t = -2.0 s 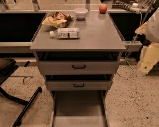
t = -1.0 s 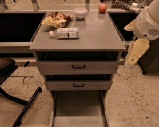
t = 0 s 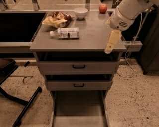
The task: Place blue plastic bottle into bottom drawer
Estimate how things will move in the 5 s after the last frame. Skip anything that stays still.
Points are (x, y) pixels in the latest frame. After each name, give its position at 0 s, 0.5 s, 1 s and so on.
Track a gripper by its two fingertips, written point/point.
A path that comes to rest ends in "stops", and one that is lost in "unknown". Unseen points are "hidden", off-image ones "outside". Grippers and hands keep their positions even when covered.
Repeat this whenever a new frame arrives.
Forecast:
robot gripper with yellow fingers: (107, 52)/(106, 23) (104, 48)/(102, 19) (96, 40)/(93, 12) (89, 36)/(84, 10) (84, 37)/(79, 12) (81, 39)/(76, 16) (78, 41)/(73, 19) (77, 42)/(72, 20) (75, 44)/(71, 24) (74, 43)/(71, 27) (74, 39)/(72, 27)

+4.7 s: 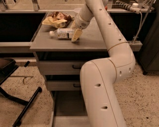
clear plastic bottle with blue label: (65, 33) (66, 33) (68, 23) (69, 16) (69, 21) (67, 37) (67, 43) (67, 46) (69, 57) (72, 68) (72, 72)
robot gripper with yellow fingers: (73, 41)/(71, 28) (74, 39)/(72, 26) (77, 30)/(76, 16) (80, 25)/(80, 9) (80, 33)/(80, 15) (77, 48)/(77, 31) (77, 53)/(76, 37) (77, 56)/(76, 40) (77, 68)/(78, 52) (78, 78)/(80, 64) (77, 82)/(80, 69)

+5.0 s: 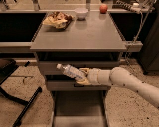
clear plastic bottle with blue label: (72, 72) (78, 79) (88, 84) (90, 86) (91, 90) (90, 96) (90, 101) (90, 101) (87, 105) (84, 110) (83, 111)
robot gripper with yellow fingers: (77, 82)/(80, 69) (83, 88)/(86, 76) (91, 94)/(95, 83) (93, 96)/(97, 85) (94, 100)/(98, 89) (93, 105)/(97, 94) (93, 110)/(96, 99) (93, 110)/(96, 100) (90, 114)/(93, 104) (87, 118)/(89, 108) (86, 120)/(88, 110)

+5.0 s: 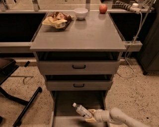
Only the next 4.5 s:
clear plastic bottle with blue label: (83, 111) (78, 113) (77, 114) (76, 114) (76, 114) (76, 115) (76, 116) stops
robot gripper with yellow fingers: (86, 120)/(88, 110) (80, 121)/(84, 112) (79, 121)/(82, 113) (79, 121)/(82, 112) (79, 122)/(82, 113) (79, 123)/(82, 114) (79, 123)/(82, 114) (79, 123)/(82, 114) (80, 124)/(83, 113) (81, 126)/(85, 110)

